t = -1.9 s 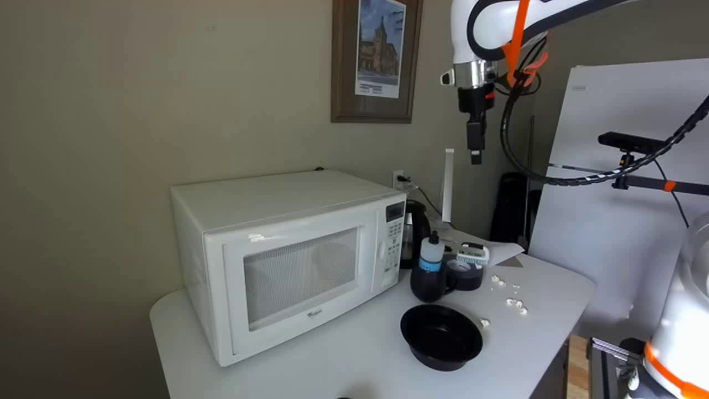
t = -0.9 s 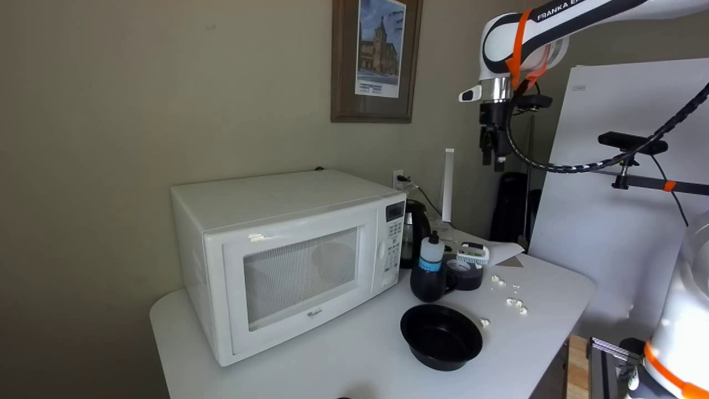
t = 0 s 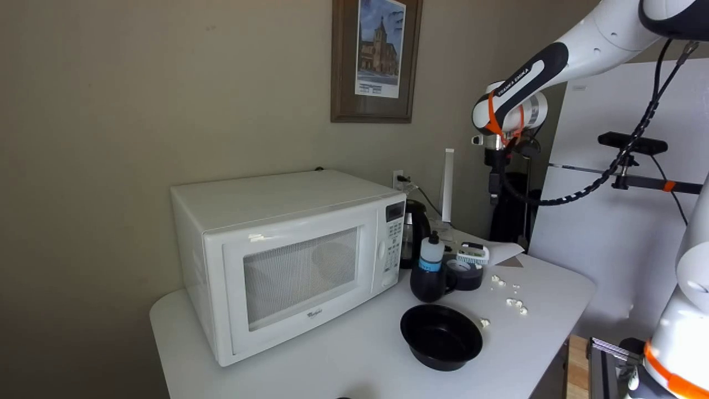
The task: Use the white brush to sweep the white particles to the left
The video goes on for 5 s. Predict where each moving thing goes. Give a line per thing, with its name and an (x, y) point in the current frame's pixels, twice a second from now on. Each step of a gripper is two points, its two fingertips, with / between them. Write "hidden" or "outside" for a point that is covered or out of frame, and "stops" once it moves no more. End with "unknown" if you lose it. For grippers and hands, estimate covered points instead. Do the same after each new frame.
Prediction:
gripper: (498, 197)/(495, 205) (499, 206)/(493, 214) (501, 214)/(502, 221) (509, 230)/(511, 236) (506, 229)/(507, 235) (493, 232)/(494, 241) (489, 248)/(491, 256) (486, 252)/(489, 260) (484, 254)/(486, 261) stops

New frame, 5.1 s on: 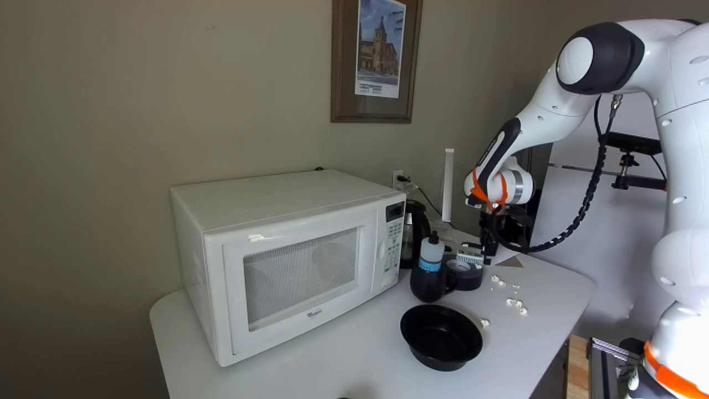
white scrub brush: (473, 254) (473, 254) (473, 254) (476, 255) (481, 257) (485, 261) (491, 266) (515, 253) (514, 255) (512, 258) (512, 260)
gripper: (484, 258)/(487, 265) (482, 254)/(485, 260) (482, 254)/(485, 260) (484, 255)/(486, 258) (489, 253)/(491, 256) (497, 263)/(499, 267) (501, 269)/(505, 273) (528, 257)/(532, 261) (527, 240)/(529, 243) (524, 262)/(525, 265) (524, 263)/(525, 266)

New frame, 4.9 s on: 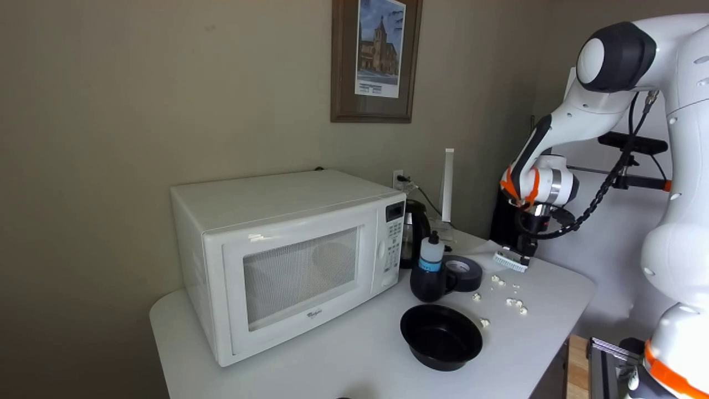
white scrub brush: (512, 259) (513, 267) (513, 273) (513, 279) (519, 292) (518, 291) (520, 269) (511, 270) (504, 278) (500, 280) (495, 285)
white particle: (495, 278) (495, 278) (495, 281) (496, 285) (502, 301) (502, 310) stops
white particle: (501, 283) (501, 283) (501, 285) (502, 288) (510, 305) (510, 313) stops
white particle: (511, 301) (511, 301) (511, 301) (511, 302) (514, 308) (516, 316) stops
gripper: (524, 262)/(525, 265) (525, 269)/(525, 273) (525, 275)/(526, 279) (526, 280)/(528, 285) (532, 295)/(536, 299) (528, 292)/(532, 297) (532, 270)/(535, 275) (523, 272)/(525, 277) (516, 281)/(518, 285) (512, 281)/(514, 285) (508, 283)/(511, 288)

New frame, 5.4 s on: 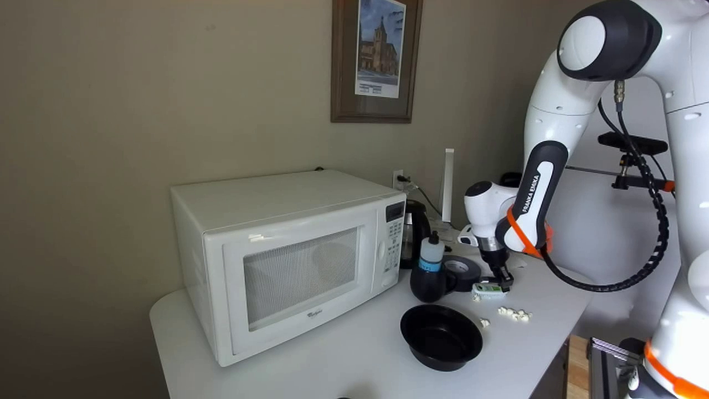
white scrub brush: (491, 288) (496, 300) (504, 311) (512, 304) (519, 297) (524, 291) (525, 287) (527, 283) (528, 283) (534, 288) (539, 301)
white particle: (502, 310) (503, 311) (514, 325) stops
white particle: (510, 313) (511, 313) (525, 326) stops
white particle: (516, 316) (517, 317) (533, 329) stops
gripper: (501, 286)/(505, 291) (508, 299)/(513, 304) (516, 308)/(521, 314) (510, 293)/(513, 298) (535, 287)/(538, 292) (535, 287)/(537, 292) (539, 282)/(539, 286) (538, 279)/(535, 282) (539, 276)/(536, 279) (547, 285)/(542, 287) (560, 319)/(554, 321)

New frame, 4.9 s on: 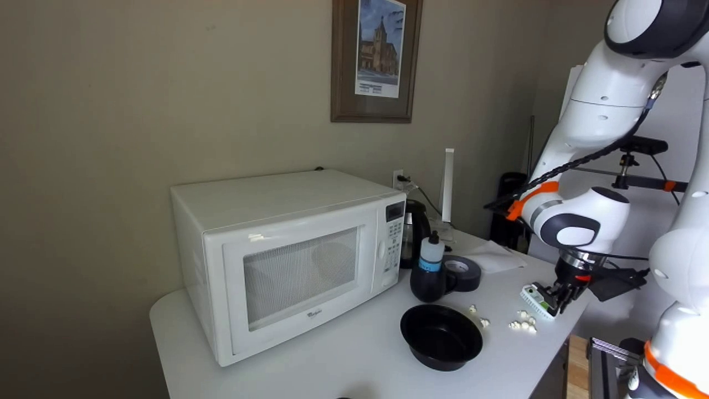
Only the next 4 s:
white scrub brush: (539, 300) (536, 303) (534, 304) (544, 305) (539, 301) (514, 299) (498, 300) (521, 293) (519, 299)
white particle: (523, 315) (523, 315) (523, 315) (523, 315) (520, 315) (510, 316) (497, 318) stops
white particle: (532, 320) (532, 320) (527, 321) (527, 321) (526, 322) (519, 323) stops
gripper: (558, 313)/(552, 315) (554, 321)/(549, 324) (548, 322)/(542, 325) (564, 324)/(559, 327) (554, 319)/(550, 322) (527, 316)/(524, 320) (512, 316)/(509, 320) (533, 311)/(529, 314) (550, 303)/(539, 309)

